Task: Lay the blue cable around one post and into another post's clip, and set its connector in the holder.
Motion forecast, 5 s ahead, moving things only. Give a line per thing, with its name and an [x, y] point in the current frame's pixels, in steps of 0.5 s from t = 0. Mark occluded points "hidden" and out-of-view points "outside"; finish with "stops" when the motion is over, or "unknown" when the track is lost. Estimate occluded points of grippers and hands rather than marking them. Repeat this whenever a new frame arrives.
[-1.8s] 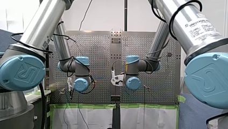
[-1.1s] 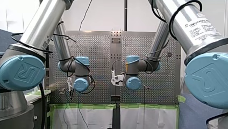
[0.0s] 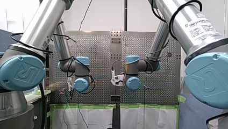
robot's right gripper: [124, 76] [124, 76] [124, 76] [124, 76] [124, 76] [124, 76] [124, 76] [124, 82] [124, 89] [124, 89] [122, 86]

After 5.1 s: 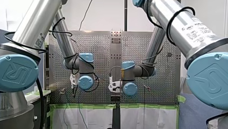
blue cable: [82, 100] [82, 96] [81, 92] [77, 87] [74, 82] [72, 78] [70, 76] [69, 73] stops
robot's left gripper: [92, 76] [91, 70] [88, 68] [82, 63] [77, 56] [70, 47] [63, 40] [59, 33] [60, 32] [60, 33] [58, 34]
robot's right gripper: [122, 84] [123, 75] [120, 60] [117, 45] [115, 39] [110, 40] [106, 40] [104, 32] [104, 29] [102, 33] [103, 34]

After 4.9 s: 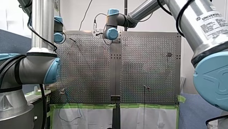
blue cable: [70, 73] [71, 73] [72, 74] [73, 75] [74, 75] [74, 76] [75, 77] [77, 78] [79, 79] [81, 78] [84, 78]
robot's left gripper: [58, 34] [61, 34] [62, 39] [63, 42] [64, 44] [65, 45] [69, 44] [67, 48] [69, 51] stops
robot's right gripper: [103, 34] [104, 34] [107, 38] [110, 40] [115, 48] [115, 50] [117, 55] [119, 59] [122, 64] [128, 78] [138, 94]

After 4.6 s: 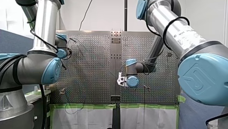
blue cable: [82, 78] [84, 78] [87, 78] [89, 77] [92, 77] [94, 76] [94, 76] [94, 76] [94, 75] [94, 74] [94, 73]
robot's right gripper: [130, 82] [140, 96] [149, 105] [156, 111] [162, 118] [163, 126] [163, 121] [164, 117] [166, 110] [164, 98] [166, 87]

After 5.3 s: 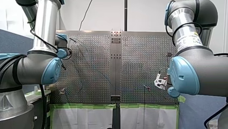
robot's left gripper: [68, 52] [68, 52] [68, 53] [67, 56] [70, 64] [73, 67] [71, 69] [64, 70] [60, 61] [56, 47] [59, 34]
robot's right gripper: [165, 81] [163, 84] [162, 86] [162, 85] stops

